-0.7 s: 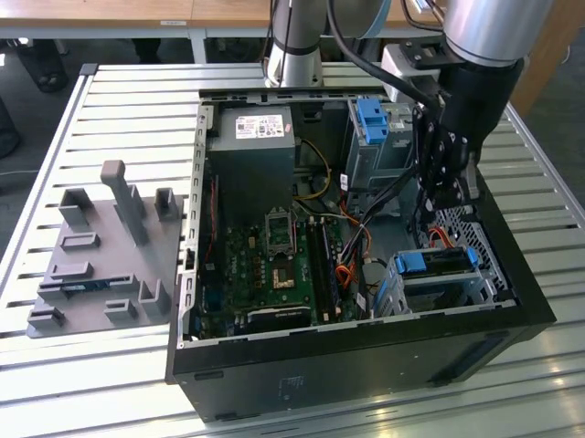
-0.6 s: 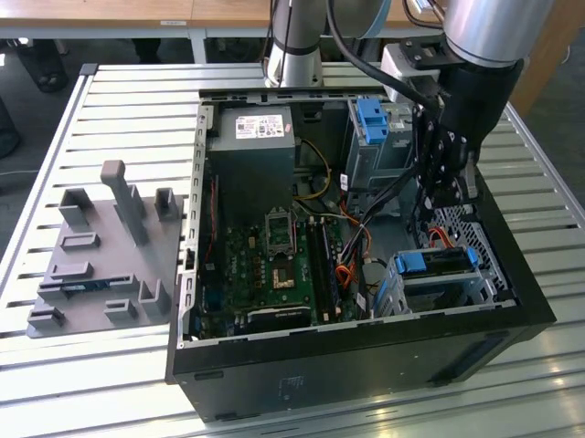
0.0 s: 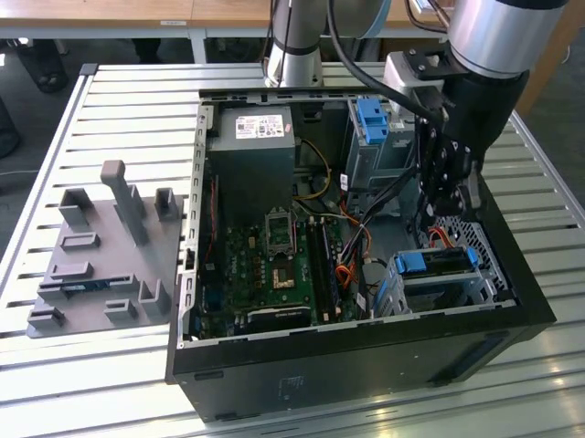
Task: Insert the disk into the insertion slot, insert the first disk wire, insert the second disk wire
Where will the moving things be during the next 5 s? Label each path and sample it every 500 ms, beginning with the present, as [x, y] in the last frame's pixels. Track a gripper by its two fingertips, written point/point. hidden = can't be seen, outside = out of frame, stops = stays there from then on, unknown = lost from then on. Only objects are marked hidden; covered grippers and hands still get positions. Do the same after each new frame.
gripper: [428, 206]/[430, 209] [433, 217]/[436, 221] [432, 217]/[434, 220] [434, 221]/[437, 224] [436, 224]/[439, 227] [439, 224]/[441, 227] [441, 228]/[443, 231] stops

